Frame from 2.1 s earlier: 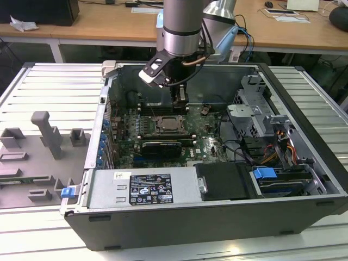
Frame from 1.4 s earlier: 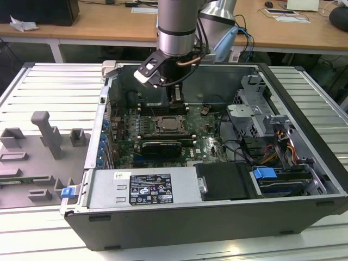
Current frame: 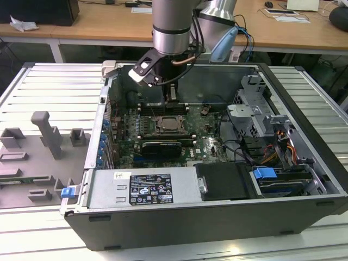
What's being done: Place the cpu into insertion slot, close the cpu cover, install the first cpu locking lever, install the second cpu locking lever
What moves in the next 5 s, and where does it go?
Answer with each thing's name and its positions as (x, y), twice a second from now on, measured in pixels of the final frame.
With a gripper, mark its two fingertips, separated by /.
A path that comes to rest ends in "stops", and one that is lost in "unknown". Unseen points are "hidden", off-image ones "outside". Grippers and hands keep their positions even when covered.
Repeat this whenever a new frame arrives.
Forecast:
gripper: (169, 112)/(169, 112) (169, 109)/(169, 109) (169, 106)/(169, 106) (169, 104)/(169, 104) stops

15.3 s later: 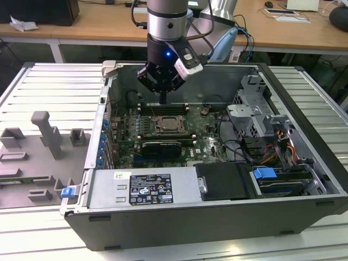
gripper: (163, 103)/(162, 103) (161, 103)/(161, 103) (159, 103)/(158, 103) (154, 103)/(154, 103) (151, 104)/(150, 104) (145, 106)/(145, 106) stops

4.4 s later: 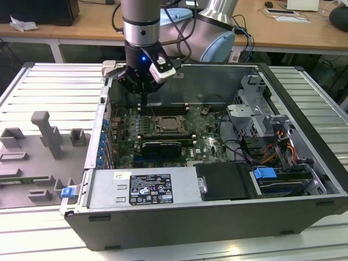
metal cpu locking lever: (152, 109) (152, 109) (152, 109) (153, 108) (155, 108) (158, 108) (160, 109) (163, 110) (166, 111) stops
gripper: (144, 104)/(144, 104) (145, 104)/(144, 104) (146, 104)/(146, 104) (149, 104)/(149, 104) (152, 104)/(152, 104) (156, 104)/(156, 104) (162, 105)/(162, 105) (164, 105)/(164, 105) (165, 105)/(165, 105) (167, 107)/(167, 107) (169, 108)/(169, 108)

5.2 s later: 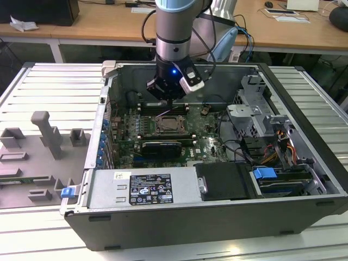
gripper: (169, 109)/(169, 109) (170, 109)/(169, 109) (170, 110)/(170, 110) (172, 110)/(172, 110) (173, 111)/(173, 111) (173, 112)/(173, 112) (174, 113)/(173, 113) stops

